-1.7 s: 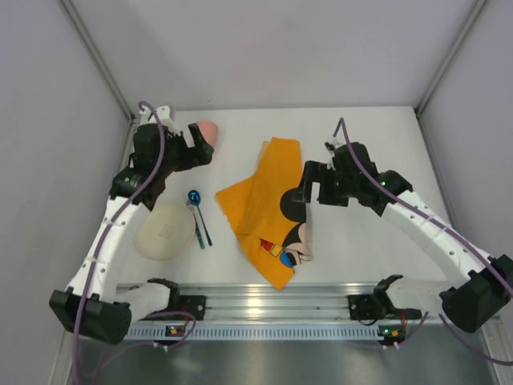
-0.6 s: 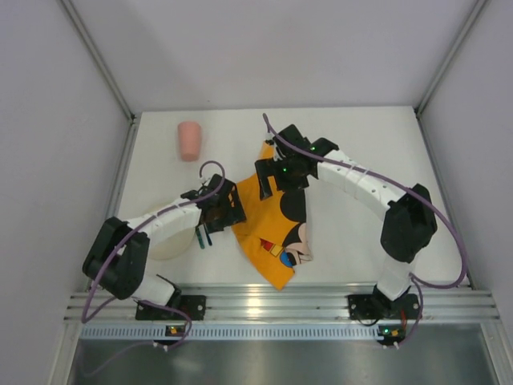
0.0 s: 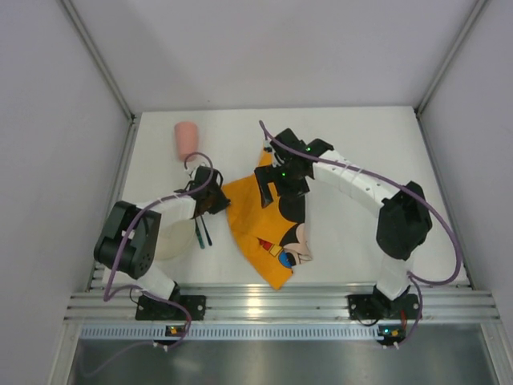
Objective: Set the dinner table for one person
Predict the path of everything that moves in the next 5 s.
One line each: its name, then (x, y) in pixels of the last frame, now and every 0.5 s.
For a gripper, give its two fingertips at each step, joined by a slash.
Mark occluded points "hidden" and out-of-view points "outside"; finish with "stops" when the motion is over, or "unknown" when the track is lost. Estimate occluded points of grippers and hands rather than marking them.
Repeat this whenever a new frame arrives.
orange Mickey Mouse placemat: (270, 211) (271, 210) (271, 209) (271, 209) (269, 211) (267, 212) (266, 212) (266, 213) (264, 211) (261, 210) (258, 209)
pink cup: (187, 141) (190, 141) (193, 140) (201, 140) (200, 140) (198, 140) (192, 141) (190, 141) (195, 141) (200, 140) (201, 140)
robot's left gripper: (228, 206)/(229, 205) (231, 203)/(231, 203) (227, 205)/(227, 205) (223, 207)/(223, 207) (218, 212)/(218, 212) (216, 216)/(216, 216) (214, 217)/(214, 217) (213, 216)/(213, 216) (212, 218)/(212, 218) stops
robot's right gripper: (263, 207)/(288, 200) (230, 225)/(253, 214) (244, 241)/(265, 226) (237, 236)/(259, 224) (240, 231)/(261, 216) (245, 232)/(254, 225) (251, 230)/(253, 229) (253, 244)/(273, 226) (261, 248)/(275, 233) (266, 225)/(267, 224) (255, 217)/(266, 207)

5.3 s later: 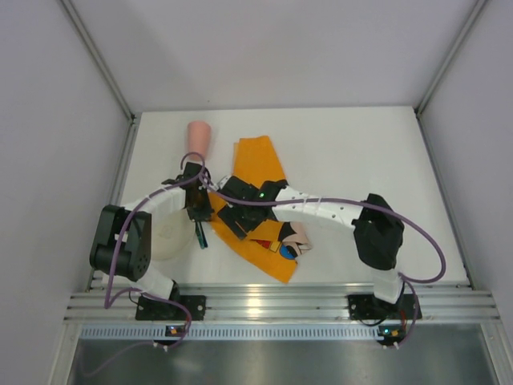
robot's right gripper: (240, 233)/(255, 218) (226, 240)/(238, 227) (227, 236)/(235, 229) (234, 232)/(234, 232) (262, 221)/(262, 221) (265, 234)/(282, 221) (272, 244)/(275, 241) (255, 227)/(268, 216) (258, 239)/(272, 226) (266, 234)/(266, 234) (274, 211)/(274, 211)

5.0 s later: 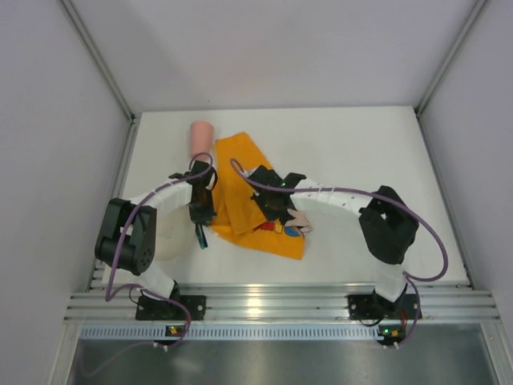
orange Mickey Mouse placemat: (251, 201) (265, 202) (277, 221) (268, 209) stops
robot's left gripper: (209, 225)/(209, 225) (209, 225)/(209, 225) (204, 210)/(204, 210) (199, 179)/(220, 178) (217, 207)/(233, 205) (217, 235)/(226, 233) (227, 257)/(235, 256) (231, 261)/(238, 260) (232, 261)/(235, 261) stops
robot's right gripper: (272, 216)/(272, 216) (320, 173)/(320, 173) (361, 218)/(377, 225) (327, 199)/(356, 200) (312, 231)/(338, 221) (319, 225)/(323, 223) (318, 221)/(325, 219) (318, 227)/(326, 224) (309, 223)/(321, 219) (314, 224)/(314, 224) (319, 218)/(319, 218)

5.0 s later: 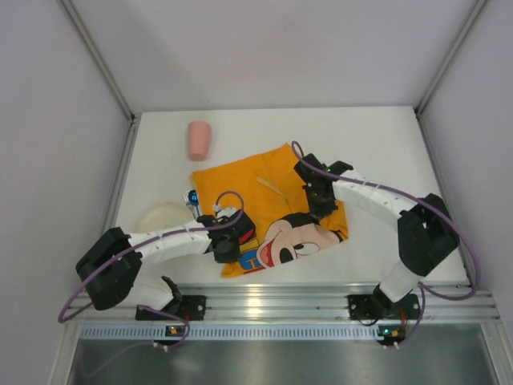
orange Mickey Mouse placemat: (268, 210) (267, 211) (299, 211) stops
pink cup: (199, 140) (197, 140) (194, 140) (194, 140) (197, 140) (199, 140) (197, 140) (195, 140) (196, 139) (198, 137) (216, 139)
robot's left gripper: (232, 261)/(232, 261) (229, 261)/(229, 261) (225, 255)/(225, 255) (218, 255)/(230, 255) (220, 202)/(245, 200) (228, 194)/(251, 191) (217, 143)/(242, 139) (183, 136)/(208, 134) (184, 150)/(208, 149) (188, 150)/(204, 149) (208, 158)/(225, 155)
robot's right gripper: (319, 217)/(320, 217) (328, 214)/(328, 214) (396, 228)/(396, 228) (361, 244)/(379, 261) (361, 197)/(384, 215) (359, 206)/(384, 221) (359, 207)/(384, 223) (359, 214)/(385, 229) (359, 217)/(385, 231) (359, 217)/(385, 231) (339, 169)/(361, 177)

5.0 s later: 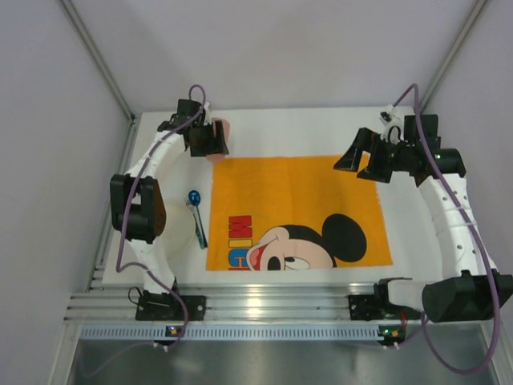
pink cup: (217, 140) (257, 168) (283, 188) (291, 191) (296, 193) (331, 180) (369, 165) (364, 166) stops
robot's left gripper: (210, 155)/(227, 153) (258, 187)/(268, 185) (277, 209)/(283, 207) (283, 209)/(290, 206) (287, 211)/(292, 208) (241, 188)/(268, 185) (191, 209)/(219, 206) (182, 207)/(211, 203) (181, 204)/(208, 200) (177, 226)/(197, 223) (188, 225)/(188, 225)
robot's right gripper: (335, 167)/(357, 175) (307, 167)/(321, 170) (301, 165)/(313, 166) (297, 179)/(304, 181) (300, 179)/(300, 179) (327, 156)/(328, 156) (362, 152)/(362, 152) (355, 156)/(355, 156) (339, 155)/(365, 161) (352, 138)/(383, 147) (358, 158)/(390, 165)

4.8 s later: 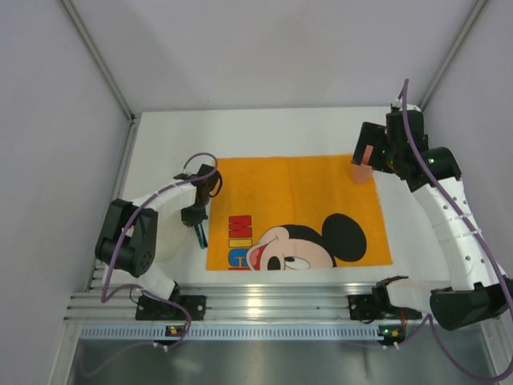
cream plate: (158, 233) (161, 215) (248, 192) (279, 210) (282, 213) stops
green-handled fork: (195, 221) (195, 221) hidden (195, 221) (195, 221) (195, 221) (194, 221) (190, 216) (218, 203) (231, 213) (231, 214)
robot's left gripper: (188, 225)/(190, 225) (191, 205)/(191, 205) (276, 196)/(276, 196) (307, 221)/(307, 221) (276, 196)/(304, 203) (173, 213)/(195, 205) (183, 220)/(196, 215) (189, 216)/(189, 216) (196, 183)/(197, 182) (231, 212)/(232, 212) (221, 209)/(235, 208)
robot's right gripper: (356, 156)/(389, 163) (360, 161)/(393, 168) (371, 172)/(406, 179) (387, 199)/(423, 208) (382, 198)/(417, 207) (374, 199)/(408, 207) (371, 198)/(405, 205) (369, 190)/(404, 196) (369, 190)/(403, 196) (372, 194)/(406, 201) (373, 196)/(408, 203)

